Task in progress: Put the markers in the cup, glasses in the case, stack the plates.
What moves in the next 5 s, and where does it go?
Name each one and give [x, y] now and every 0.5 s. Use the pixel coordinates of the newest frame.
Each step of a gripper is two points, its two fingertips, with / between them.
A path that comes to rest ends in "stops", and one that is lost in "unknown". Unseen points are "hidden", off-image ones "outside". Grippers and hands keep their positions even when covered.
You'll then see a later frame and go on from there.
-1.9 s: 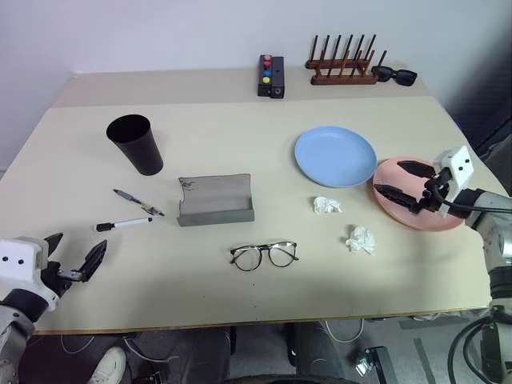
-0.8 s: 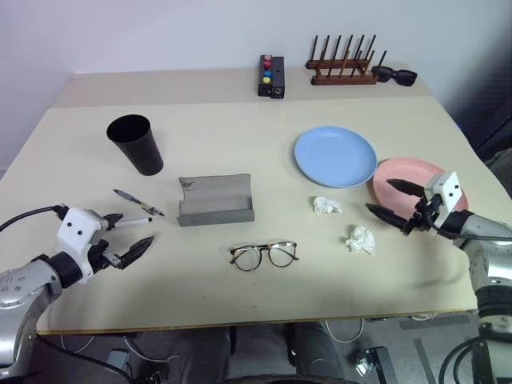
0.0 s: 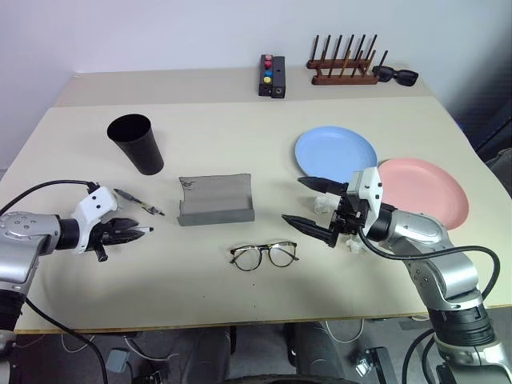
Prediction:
white marker with black cap: [126, 230] [130, 226] [72, 82] [72, 64] [103, 94] hidden hidden hidden hidden hidden hidden
clear pen with grey grip: [137, 202] [137, 202] [137, 202] [137, 202] [137, 202] [137, 202] [137, 202] [137, 202] [137, 202] [134, 186] [129, 143]
left gripper: [138, 222]/[146, 233] [142, 214]/[145, 218] [68, 61]/[73, 62] [67, 46]/[74, 46] [98, 79]/[105, 78] [106, 96]/[124, 96] [107, 82]/[132, 85] [117, 135]/[134, 153] [131, 197]/[137, 231] [136, 181]/[138, 205] [130, 134]/[134, 147]
right gripper: [298, 179]/[282, 215] [284, 176]/[269, 212] [259, 160]/[243, 196] [247, 150]/[229, 186] [246, 149]/[227, 183] [246, 148]/[227, 183] [246, 148]/[226, 183] [246, 149]/[226, 184] [245, 150]/[225, 185] stops

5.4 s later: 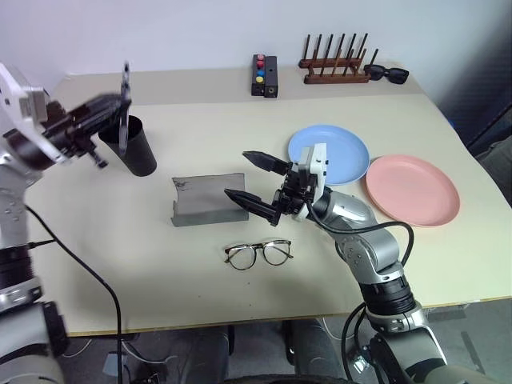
clear pen with grey grip: [124, 110] [95, 73] [102, 97] [121, 116] [133, 129] hidden [134, 128] [134, 128] [134, 128] [134, 128] [140, 127]
grey glasses case: [214, 200] [214, 200] [214, 200] [214, 200] [214, 200] [214, 200] [213, 199] [214, 209] [216, 217] stops
left gripper: [126, 97]/[131, 101] [91, 60]/[98, 62] [96, 86]/[103, 85] [95, 92]/[114, 92] [104, 97]/[132, 104] [155, 142]/[177, 164] [207, 207]/[215, 230] [211, 225]/[216, 237] [214, 230]/[220, 250] [215, 211]/[224, 239] [241, 218]/[244, 251]
right gripper: [242, 153]/[224, 190] [238, 137]/[216, 173] [238, 133]/[214, 167] [237, 134]/[213, 168] [248, 142]/[228, 177] [275, 163]/[260, 200] [287, 178]/[274, 214] [287, 178]/[273, 214] [286, 178]/[272, 214] [286, 178]/[272, 215] [301, 195]/[290, 232]

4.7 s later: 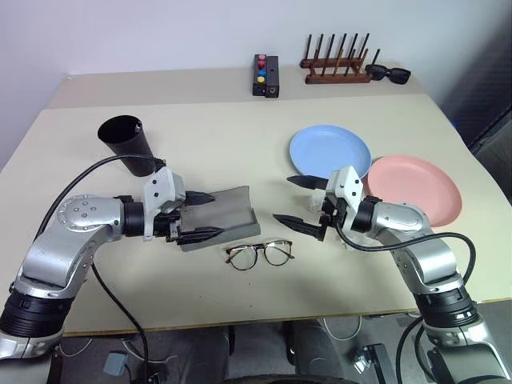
grey glasses case: [220, 218] [220, 218] [220, 218] [220, 218] [220, 218] [222, 218] [223, 220] [223, 222] [223, 225] [224, 229] [225, 233]
tortoiseshell eyeglasses: [262, 255] [262, 255] [262, 256] [266, 258] [248, 211] [214, 214] [218, 221] [222, 228] [225, 233] [225, 233] hidden
left gripper: [216, 198]/[225, 230] [258, 230]/[258, 265] [266, 248]/[265, 262] [270, 250]/[271, 255] [248, 210]/[251, 214] [217, 213]/[219, 217] [220, 200]/[223, 207] [224, 188]/[228, 196] [222, 170]/[224, 174] [210, 202]/[213, 205] [222, 229]/[224, 233]
right gripper: [286, 178]/[273, 215] [311, 206]/[301, 244] [310, 206]/[299, 244] [311, 206]/[299, 242] [321, 197]/[308, 233] [314, 195]/[302, 231] [313, 196]/[301, 232] [312, 197]/[300, 233] [311, 198]/[299, 234] [303, 196]/[291, 234] [303, 197]/[291, 234]

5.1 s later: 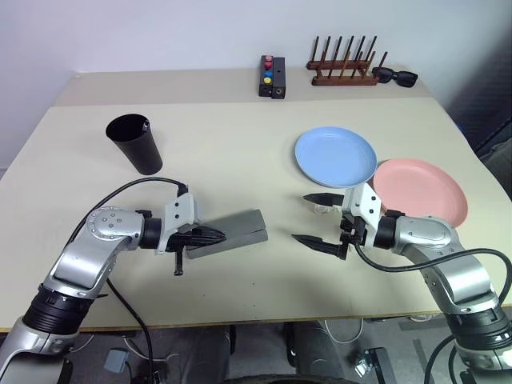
pink plate: [418, 193] [418, 193] [418, 193] [419, 192] [422, 188] [425, 185] [413, 175] [360, 155] [334, 153] stops
left gripper: [225, 234]/[226, 238] [219, 222]/[221, 226] [212, 207]/[214, 210] [211, 198]/[213, 201] [225, 194]/[227, 197] [239, 190]/[242, 193] [242, 188]/[245, 192] [236, 189]/[238, 192] [235, 192]/[237, 195] [243, 188]/[245, 191] [246, 192]/[248, 195]
right gripper: [302, 197]/[291, 234] [316, 182]/[302, 218] [333, 164]/[316, 197] [352, 157]/[334, 187] [372, 169]/[357, 191] [391, 181]/[379, 195] [384, 179]/[376, 188] [337, 167]/[333, 174] [322, 162]/[312, 183] [338, 187]/[322, 215] [322, 191]/[314, 204]

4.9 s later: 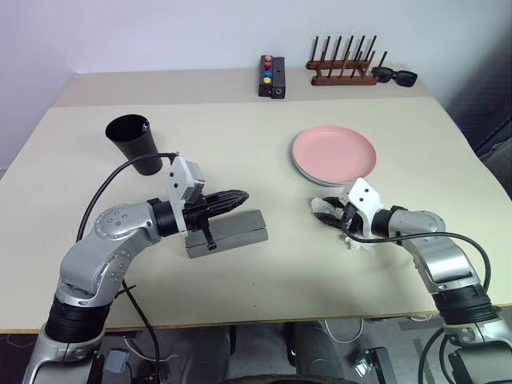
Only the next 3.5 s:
small crumpled white tissue: [325, 206] [320, 163] [325, 164] [326, 171] stops
large crumpled white tissue: [361, 239] [361, 239] [361, 239] [360, 239] [352, 206] [343, 160] [347, 160] [349, 157]
left gripper: [246, 192]/[249, 195] [244, 190]/[246, 193] [237, 197]/[240, 200] [244, 202]/[246, 205] [253, 199]/[256, 202] [245, 192]/[247, 196] [196, 198]/[199, 201] [142, 202]/[145, 204]
right gripper: [322, 198]/[313, 213] [322, 161]/[318, 166] [351, 153]/[335, 171] [370, 200]/[355, 223] [359, 194]/[349, 208] [357, 148]/[343, 159] [378, 159]/[357, 179] [395, 178]/[378, 199]

